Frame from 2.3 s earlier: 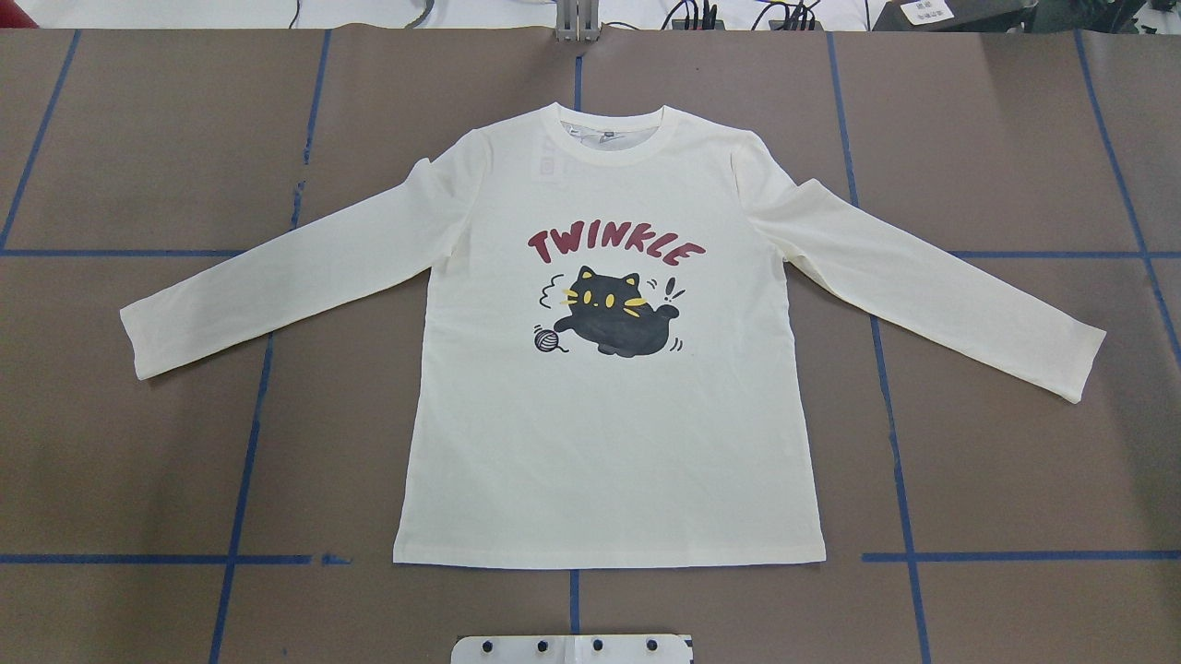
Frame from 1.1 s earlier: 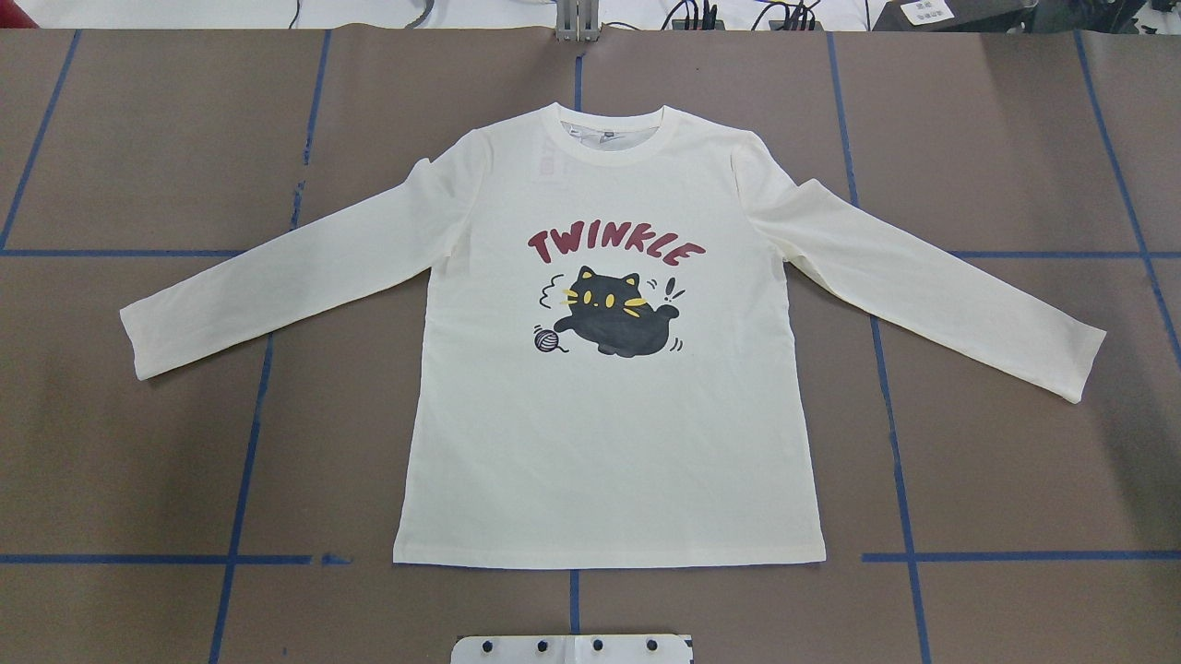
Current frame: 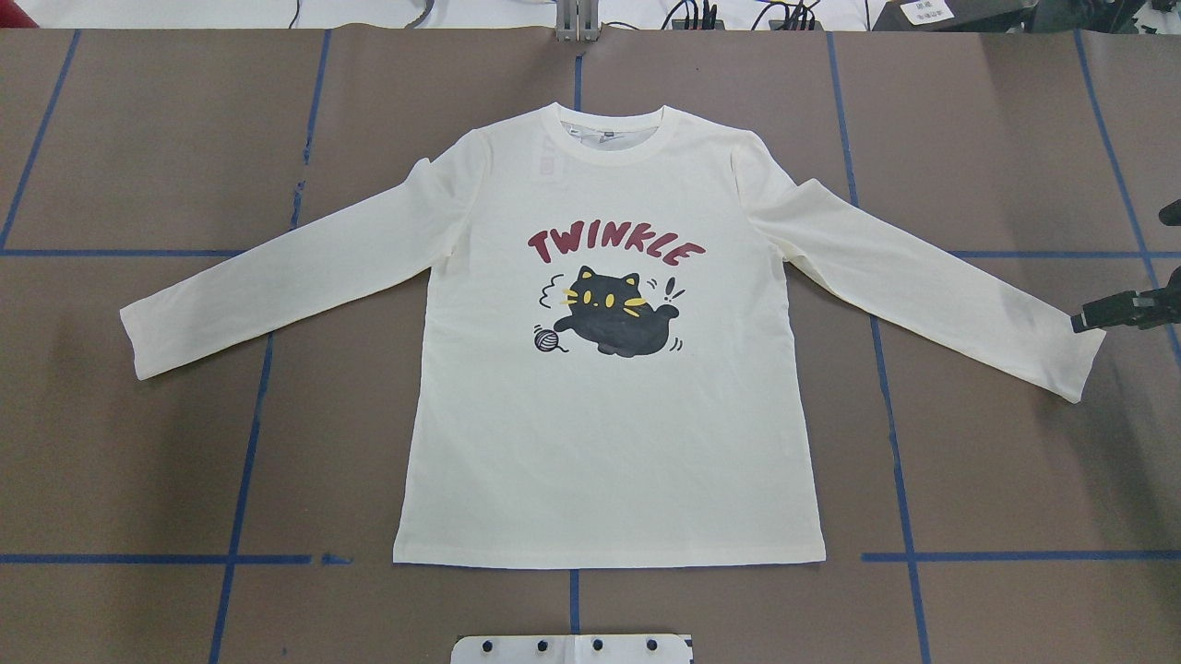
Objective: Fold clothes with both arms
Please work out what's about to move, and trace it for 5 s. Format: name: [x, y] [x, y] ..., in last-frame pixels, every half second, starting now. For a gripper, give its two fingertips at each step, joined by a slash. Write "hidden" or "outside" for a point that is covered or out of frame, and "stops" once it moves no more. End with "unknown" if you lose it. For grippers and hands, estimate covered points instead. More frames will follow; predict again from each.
white long-sleeved cat shirt: [609, 338] [609, 338] [609, 338] [609, 338] [609, 338] [609, 338] [605, 336] [596, 336] [585, 336] [577, 338] [570, 339]
robot's right gripper: [1078, 324]/[1139, 320] [1061, 350]/[1121, 345] [1059, 366]/[1119, 362] [1061, 369]/[1118, 365] [1067, 369]/[1102, 366] [1074, 360]/[1075, 360] [1054, 331]/[1055, 331] [924, 222]/[925, 222] [723, 97]/[724, 97] [526, 112]/[527, 112] [503, 141]/[503, 141]

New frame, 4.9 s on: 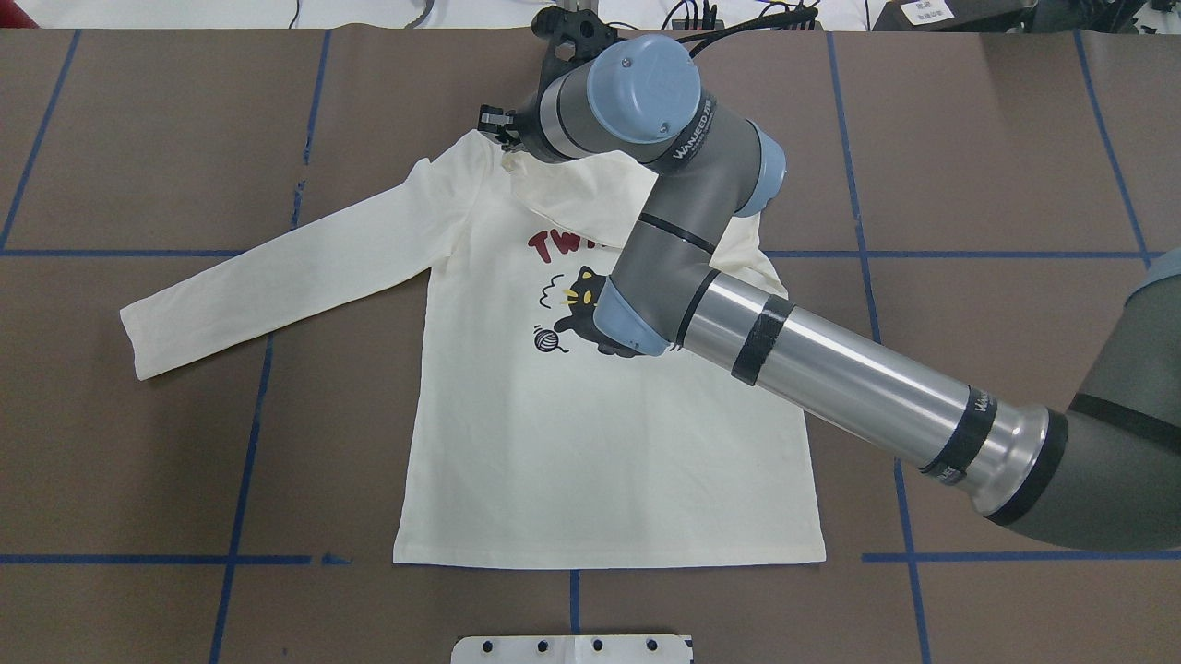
robot's left gripper: outside outside outside outside/[11, 195] [47, 270]/[116, 256] [106, 326]/[172, 306] [104, 337]/[169, 318] [104, 338]/[166, 322] [107, 339]/[167, 324] [114, 342]/[168, 328] [133, 342]/[161, 335]
robot's right gripper: [506, 141]/[506, 141] [433, 134]/[453, 138] [422, 156]/[490, 169] [535, 152]/[604, 167] [723, 127]/[797, 134] [888, 136]/[963, 134] [920, 150]/[994, 147] [923, 149]/[998, 146] stops

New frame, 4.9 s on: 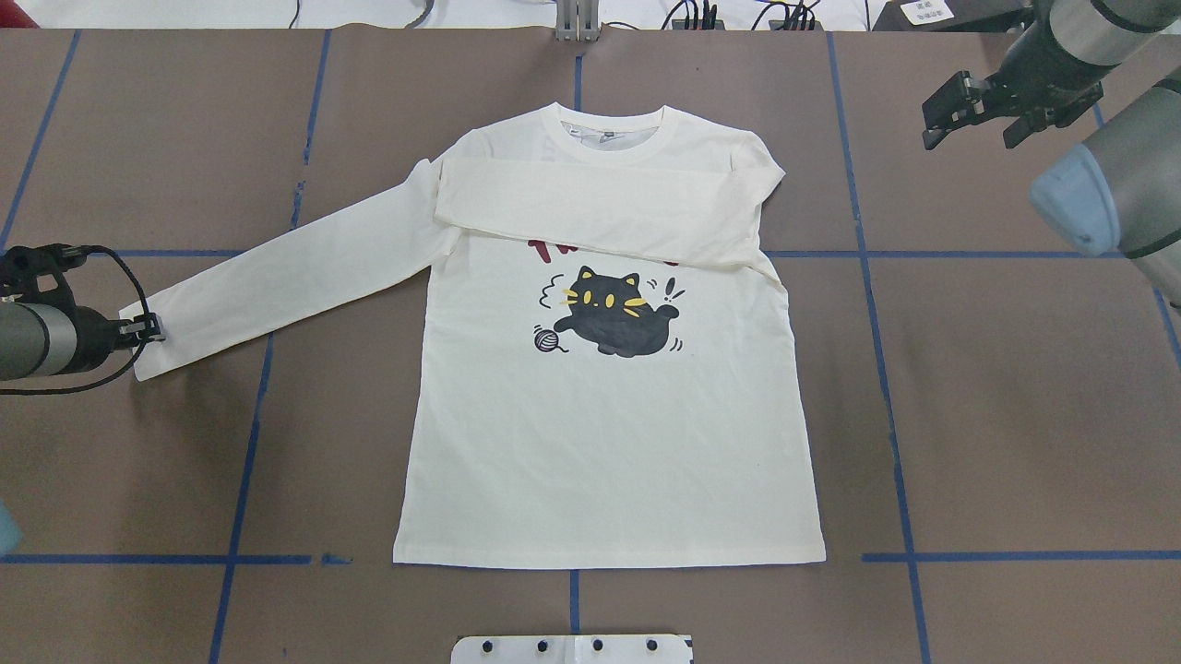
white long-sleeved cat shirt: [567, 341] [567, 341] [571, 341] [587, 340] [597, 339] [606, 341] stops
robot's left gripper: [132, 342]/[162, 334] [154, 339]/[157, 339] [178, 333]/[179, 333] [265, 239]/[267, 239] [419, 132]/[421, 132] [608, 79]/[610, 78] [668, 152]/[670, 151] [736, 212]/[738, 212] [745, 225]/[802, 208] [694, 221]/[767, 212] [490, 247]/[562, 255]
robot's right gripper: [928, 143]/[1002, 142] [931, 141]/[1006, 140] [950, 143]/[1025, 144] [1010, 182]/[1086, 184] [1089, 239]/[1165, 237] [1100, 250]/[1176, 248] [1097, 246]/[1173, 244] [1091, 240]/[1167, 240] [1079, 233]/[1154, 236] [1025, 240]/[1097, 248] [903, 301]/[973, 318]

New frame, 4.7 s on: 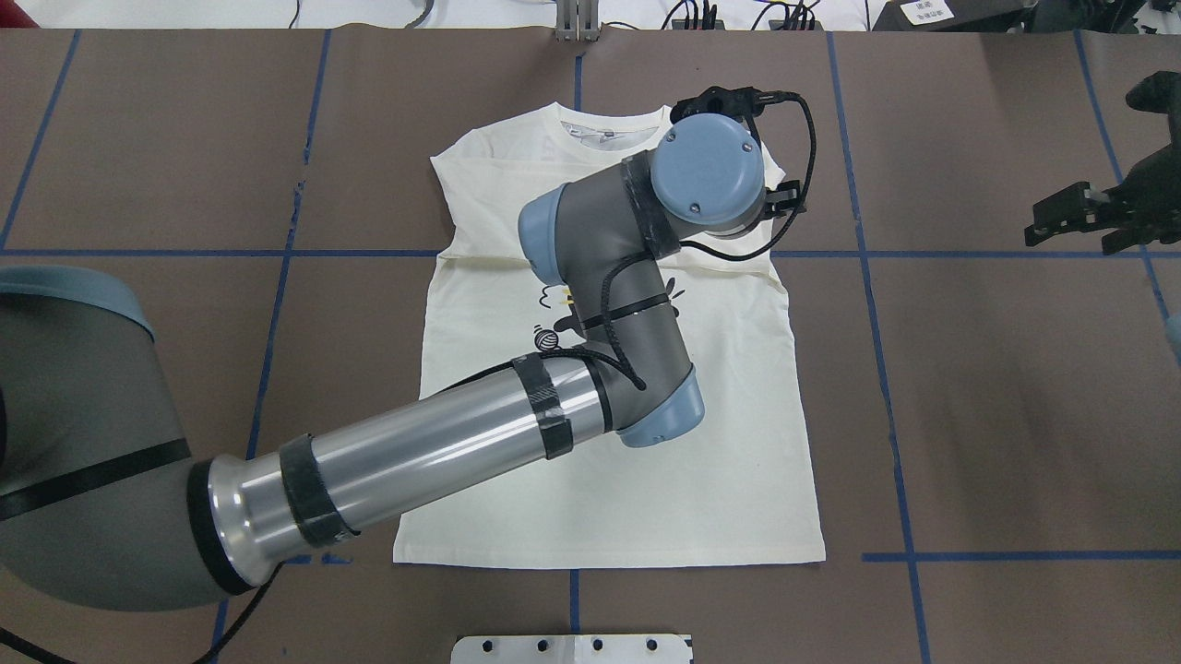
robot's left gripper: [644, 223]/[717, 219] [445, 258]/[519, 271] [386, 271]/[467, 286] [332, 269]/[419, 282] [331, 283]/[418, 295] [324, 318]/[410, 329] [330, 330]/[416, 341] [329, 330]/[416, 341] [329, 331]/[416, 341] [347, 423]/[433, 412] [394, 578]/[474, 553]
robot's right gripper: [989, 252]/[1060, 263] [865, 332]/[935, 350] [802, 432]/[874, 452] [777, 489]/[850, 504] [777, 503]/[848, 519] [777, 521]/[848, 538] [781, 535]/[851, 551] [786, 543]/[833, 554] [806, 545]/[809, 546] [805, 534]/[807, 534] [801, 520]/[803, 520]

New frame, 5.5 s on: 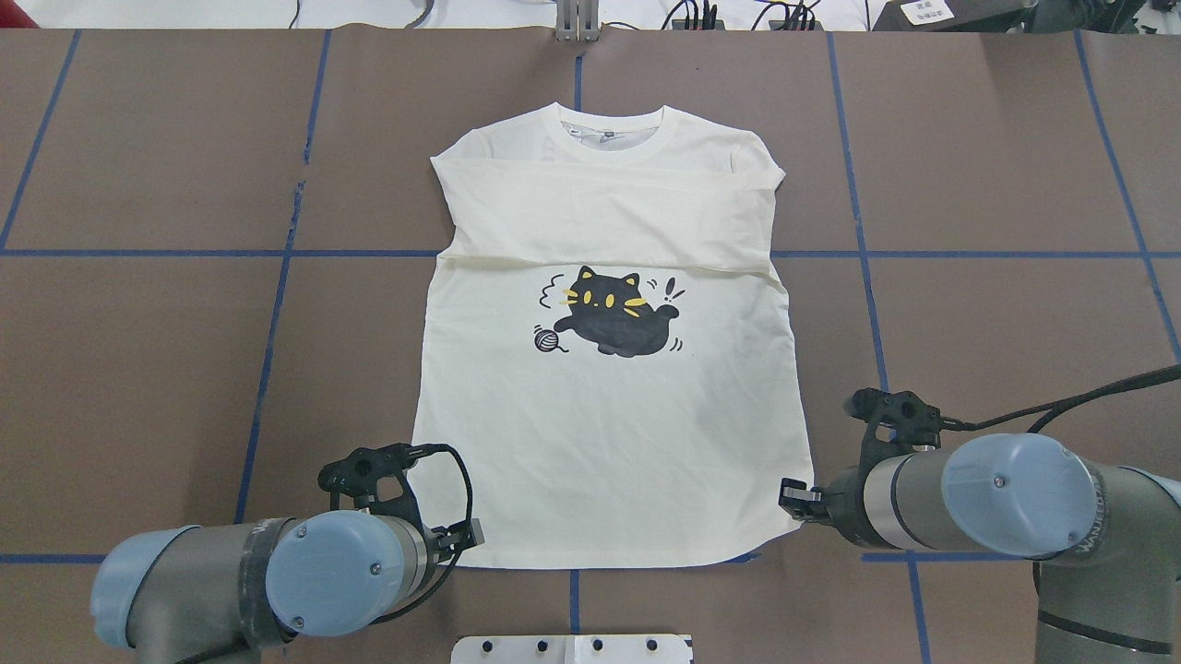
white long-sleeved cat shirt: [609, 345] [609, 345] [609, 345] [608, 344] [608, 344] [607, 343] [606, 343] [605, 345] [606, 357] [615, 435] [616, 443]
robot's left gripper: [389, 564]/[460, 541] [380, 552]/[446, 531] [385, 551]/[442, 532] [384, 551]/[439, 534] [383, 550]/[436, 534] [392, 547]/[426, 537] [406, 544]/[414, 542] [414, 543]/[417, 542] [405, 551]/[409, 550] [400, 632]/[405, 631] [409, 650]/[413, 649]
robot's right gripper: [797, 512]/[799, 512] [797, 507]/[799, 508] [798, 507]/[800, 507] [800, 503]/[802, 503] [802, 501]/[804, 501] [804, 501]/[806, 501] [806, 500]/[808, 501] [814, 494]/[816, 495] [855, 513]/[857, 514] [884, 610]/[886, 611] [882, 564]/[884, 565]

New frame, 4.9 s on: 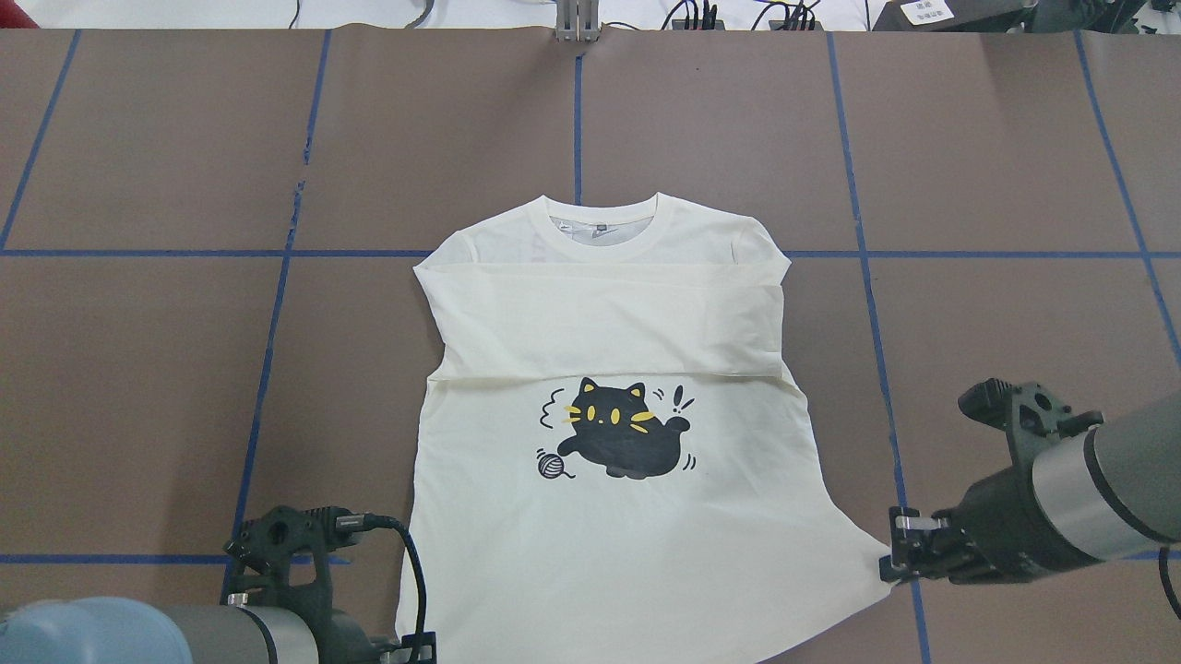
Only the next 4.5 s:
white long-sleeved cat shirt: [616, 452] [612, 387] [618, 346] [617, 334] [615, 324] stops
robot's left gripper: [408, 657]/[412, 656] [433, 507]/[437, 506] [425, 359]/[429, 359] [412, 304]/[416, 303] [416, 256]/[419, 255] [423, 233]/[426, 232] [426, 231]/[429, 230] [433, 228]/[437, 227] [417, 230]/[456, 220] [406, 227]/[471, 210]
robot's right gripper: [884, 584]/[886, 584] [844, 421]/[846, 421] [828, 297]/[830, 297] [813, 238]/[815, 239] [812, 221]/[814, 222] [801, 215]/[802, 216] [789, 210]/[790, 211] [778, 206]/[780, 207] [758, 205]/[789, 219] [741, 253]/[803, 277]

